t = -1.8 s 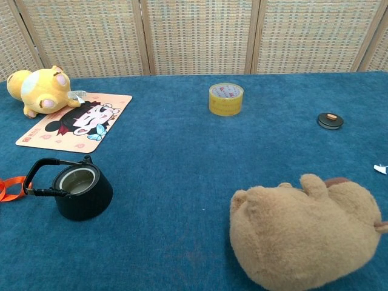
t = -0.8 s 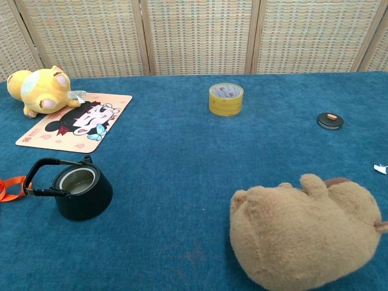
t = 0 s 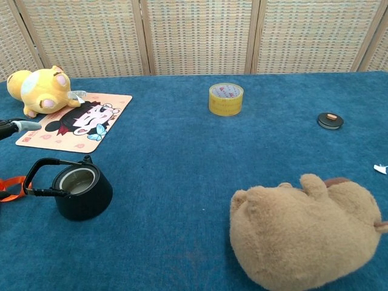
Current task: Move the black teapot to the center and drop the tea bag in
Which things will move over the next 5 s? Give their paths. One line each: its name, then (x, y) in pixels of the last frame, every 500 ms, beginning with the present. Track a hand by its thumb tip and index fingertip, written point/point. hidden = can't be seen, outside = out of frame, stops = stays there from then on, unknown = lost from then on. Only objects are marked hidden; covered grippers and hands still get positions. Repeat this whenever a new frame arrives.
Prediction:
black teapot: (78, 189) (82, 188) (88, 186) (91, 184) (91, 183) (87, 183) (102, 164) (132, 140) (171, 131) (204, 132) (231, 136)
left robot hand: (10, 195)/(41, 127) (33, 189)/(65, 123) (51, 183)/(85, 118) (68, 179)/(93, 137) (68, 172)/(85, 158) (63, 161)/(78, 155) (78, 135)/(93, 130) (118, 109)/(130, 108) (170, 100)/(179, 101) (208, 102)/(215, 102) (235, 107)/(240, 105)

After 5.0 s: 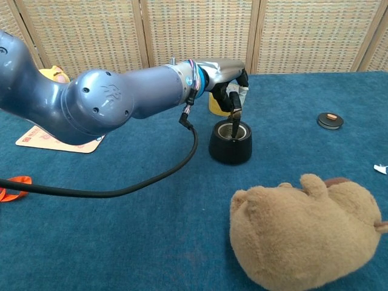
black teapot: (231, 136) (236, 135) (237, 136) stops
left robot hand: (235, 107)/(240, 105) (241, 112)/(255, 93) (243, 113)/(267, 74) (233, 104)/(257, 60) (181, 91)/(204, 40) (87, 90)/(108, 27) (27, 96)/(47, 23) outside outside outside outside

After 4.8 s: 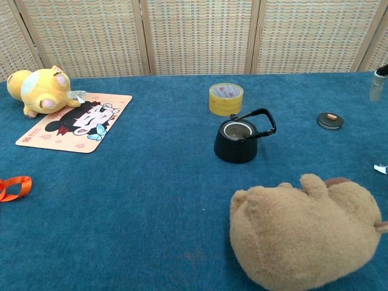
white tea bag with string and tag: (381, 169) (381, 169) (381, 169) (381, 169) (381, 169) (381, 169) (381, 169) (379, 169) (376, 168) (373, 154) (373, 142)
right robot hand: (387, 109)/(374, 101) (387, 143)/(382, 133) (383, 164)/(374, 153) (381, 168)/(375, 160) (387, 170)/(382, 163) (387, 170)/(384, 164) (386, 170)/(382, 165) (383, 170)/(380, 165) (380, 168)/(378, 164) (377, 154)/(375, 150) (380, 120)/(377, 115)

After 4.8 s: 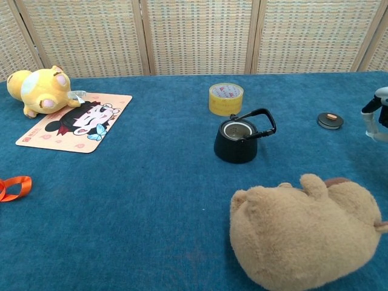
white tea bag with string and tag: (371, 136) (377, 150) (350, 139) (308, 119) (283, 111) (268, 117) (252, 120) (243, 122) (240, 126) stops
right robot hand: (374, 136)/(372, 132) (387, 95)/(385, 91) (371, 72)/(369, 67) (342, 48)/(339, 45) (308, 35)/(305, 33) (278, 43)/(275, 41) (260, 49)/(257, 47) (253, 54)/(251, 51) (255, 65)/(252, 63) (270, 97)/(267, 95) (270, 127)/(269, 124)

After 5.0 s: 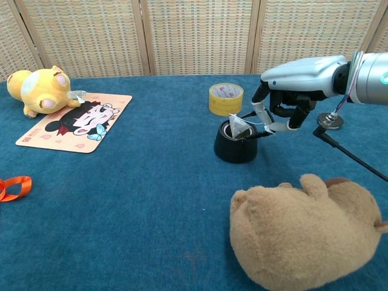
white tea bag with string and tag: (240, 126) (240, 128) (240, 129) (239, 129) (239, 132) (238, 133) (236, 133) (236, 134) (236, 137) stops
right robot hand: (270, 127)/(269, 124) (286, 146)/(252, 121) (277, 136)/(241, 116) (262, 121)/(235, 117) (253, 129)/(229, 128) (254, 139)/(230, 131) (254, 130)/(230, 126) (257, 129)/(234, 127) (259, 137)/(238, 135) (259, 126)/(237, 123) (288, 103)/(267, 80)

